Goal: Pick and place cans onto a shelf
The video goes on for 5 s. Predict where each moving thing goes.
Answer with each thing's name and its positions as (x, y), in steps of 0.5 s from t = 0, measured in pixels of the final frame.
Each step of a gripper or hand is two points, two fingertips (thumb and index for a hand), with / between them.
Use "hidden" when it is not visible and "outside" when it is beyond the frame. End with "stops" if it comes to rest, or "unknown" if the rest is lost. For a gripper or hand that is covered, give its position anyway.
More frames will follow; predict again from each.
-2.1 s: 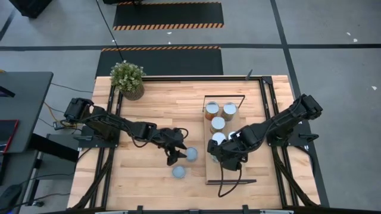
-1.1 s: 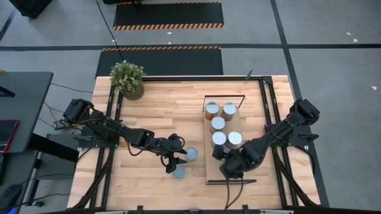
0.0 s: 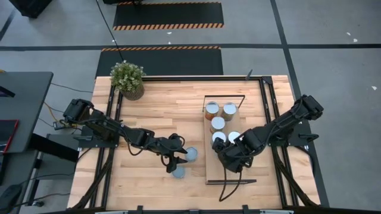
short can with silver lid: hidden hidden hidden hidden (235, 147) (238, 120) hidden hidden (235, 126) stops
robot's right gripper: (232, 161)/(218, 153) (232, 158)/(218, 151) (233, 158)/(221, 152) (237, 160)/(226, 153) (242, 151)/(233, 140) (242, 122)/(242, 109) (249, 125)/(247, 113) (245, 130)/(242, 119) (241, 132)/(238, 121) (239, 133)/(236, 120) (241, 129)/(238, 116)

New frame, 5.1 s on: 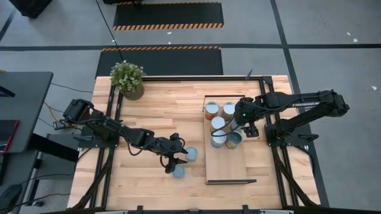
short can with green label: (191, 155) (191, 155) (191, 155) (191, 155) (191, 155) (191, 155) (191, 155) (197, 155) (206, 156) (214, 158) (217, 160)
robot's left gripper: (188, 154)/(187, 163) (188, 153)/(188, 162) (188, 153)/(187, 162) (188, 153)/(187, 162) (186, 153)/(185, 162) (181, 150)/(182, 162) (189, 146)/(190, 160) (193, 149)/(194, 160) (204, 150)/(204, 162) (217, 155)/(215, 167) (216, 152)/(214, 167)
robot's right gripper: (241, 129)/(239, 115) (249, 125)/(249, 111) (241, 124)/(244, 116) (246, 121)/(249, 113) (229, 130)/(229, 119) (223, 143)/(221, 132) (223, 141)/(222, 130) (223, 140)/(222, 129) (227, 139)/(226, 128) stops

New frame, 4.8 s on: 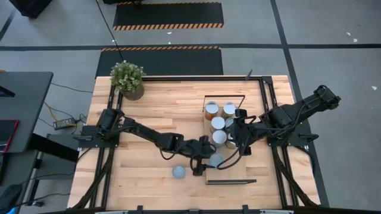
short can with teal label: (179, 172) (179, 172) (179, 172) (179, 172) (179, 172) (180, 172) (185, 170) (203, 165) (208, 165) (209, 168) (210, 169)
robot's left gripper: (216, 155)/(215, 168) (215, 150)/(215, 166) (212, 144)/(214, 159) (191, 158)/(191, 174) (168, 165)/(169, 179) (177, 166)/(178, 180) (185, 166)/(185, 177) (205, 158)/(204, 170) (209, 160)/(207, 173) (211, 163)/(209, 176) (212, 164)/(210, 177)

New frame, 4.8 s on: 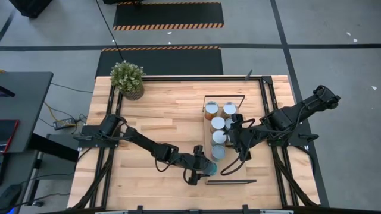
robot's left gripper: (211, 163)/(210, 175) (212, 165)/(211, 177) (212, 165)/(211, 178) (212, 162)/(210, 178) (209, 159)/(207, 176) (207, 156)/(206, 169) (208, 159)/(208, 166) (203, 152)/(203, 159) (190, 142)/(190, 146) (176, 126)/(176, 126) (155, 114)/(155, 114)
robot's right gripper: (225, 146)/(224, 135) (225, 146)/(223, 135) (225, 146)/(223, 135) (225, 146)/(223, 135) (226, 147)/(224, 136) (226, 147)/(224, 135) (226, 147)/(223, 136) (227, 150)/(225, 138) (232, 151)/(229, 140) (238, 140)/(235, 129) (243, 123)/(243, 112)

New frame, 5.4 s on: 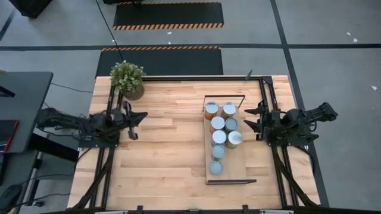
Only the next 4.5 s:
human hand: outside outside outside outside outside outside outside outside (6, 182)/(17, 184) (2, 189)/(10, 186)
robot's left gripper: (148, 113)/(148, 113) (145, 120)/(145, 120) (144, 124)/(144, 126) stops

